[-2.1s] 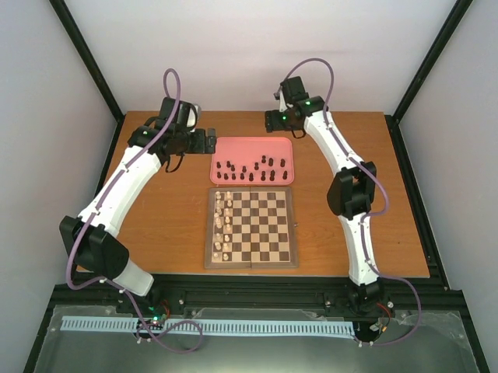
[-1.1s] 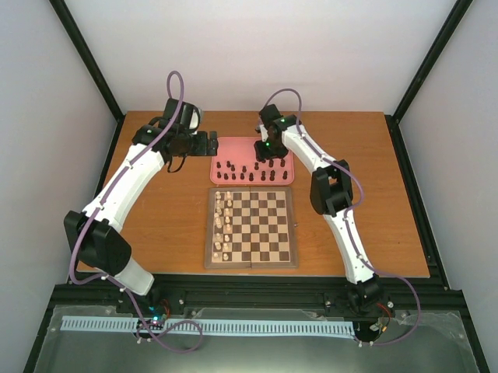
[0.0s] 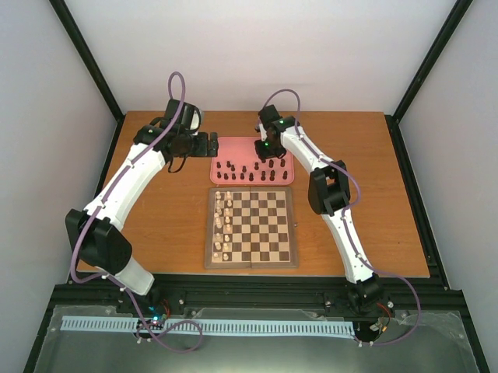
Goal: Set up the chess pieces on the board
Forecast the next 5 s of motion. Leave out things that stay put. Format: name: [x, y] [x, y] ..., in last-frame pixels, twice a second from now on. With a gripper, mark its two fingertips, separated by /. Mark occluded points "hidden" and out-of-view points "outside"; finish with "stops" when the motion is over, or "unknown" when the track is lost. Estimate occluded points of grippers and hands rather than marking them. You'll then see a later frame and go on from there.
dark chess rook: [264, 159] [264, 159] [264, 157] hidden hidden hidden hidden hidden hidden [280, 194] [280, 194]
robot's right gripper: [259, 158]/[266, 157] [260, 159]/[266, 158] [263, 157]/[264, 157] [273, 130]/[274, 130] [284, 188]/[286, 188] [279, 190]/[281, 190] [279, 192]/[280, 192] [279, 194]/[280, 193] [276, 195]/[283, 194] [270, 188]/[285, 185] [268, 144]/[280, 143]

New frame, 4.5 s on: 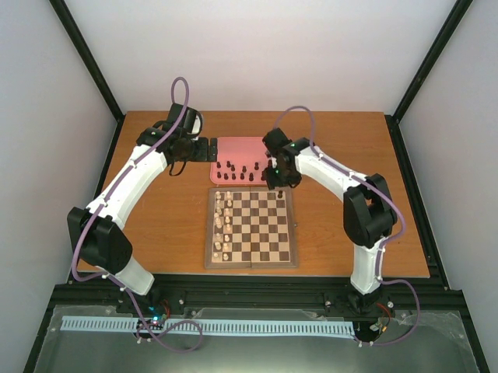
robot's right gripper: [270, 185]/[285, 182] [268, 145]/[281, 144] [279, 154]/[290, 153] [278, 165]/[288, 164] [278, 164]/[287, 163] [278, 160]/[286, 160] [279, 161]/[285, 160] [280, 164]/[285, 164] [282, 164]/[284, 164] [284, 148]/[287, 148] [285, 200]/[288, 200]

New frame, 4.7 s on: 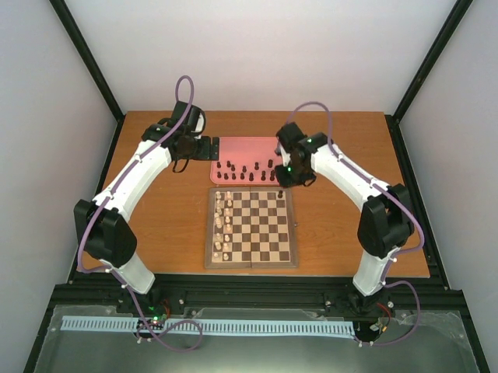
robot's right gripper: [284, 184]/[287, 184] [280, 201]/[283, 200] [279, 203]/[282, 202] [280, 204]/[283, 203] [279, 203]/[282, 202] [279, 204]/[283, 203] [275, 205]/[285, 202] [268, 190]/[283, 186] [272, 161]/[285, 159] [281, 169]/[292, 168] [280, 175]/[289, 174]

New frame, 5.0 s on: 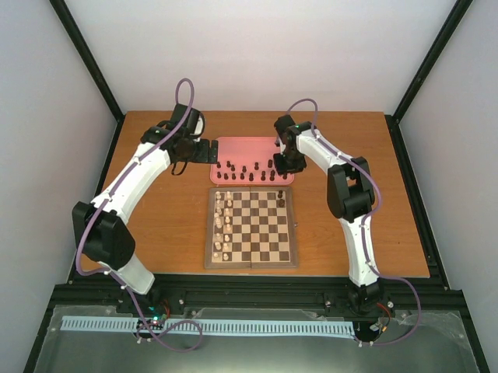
dark chess bishop: [285, 175] [285, 175] [286, 171] hidden hidden [284, 212] stops
robot's right gripper: [280, 175]/[289, 174] [282, 176]/[287, 175] [285, 172]/[287, 172] [289, 179]/[291, 179] [287, 211]/[289, 211] [282, 212]/[284, 211] [280, 209]/[282, 209] [280, 210]/[282, 209] [280, 211]/[282, 210] [275, 209]/[285, 207] [265, 175]/[280, 172]

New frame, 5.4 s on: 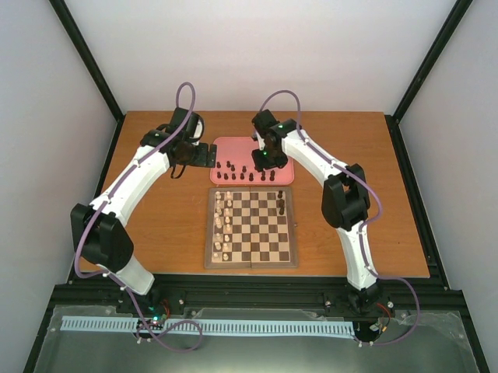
robot's right gripper: [258, 169]/[269, 166] [258, 170]/[268, 168] [256, 169]/[265, 166] [259, 169]/[267, 166] [260, 170]/[267, 168] [259, 172]/[266, 170] [260, 174]/[267, 171] [261, 176]/[266, 174] [261, 174]/[262, 173] [261, 158]/[263, 157] [292, 185]/[294, 184]

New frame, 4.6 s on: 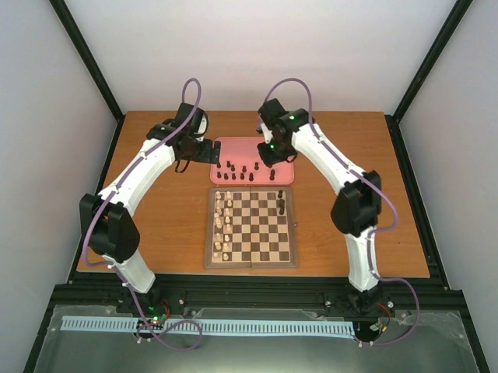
robot's right gripper: [268, 162]/[270, 161] [293, 203]/[295, 202] [282, 218]/[284, 217] [282, 219]/[283, 218] [281, 218]/[283, 217] [282, 218]/[284, 217] [281, 217]/[283, 217] [278, 221]/[289, 217] [273, 183]/[292, 179] [269, 172]/[284, 169] [266, 177]/[278, 174]

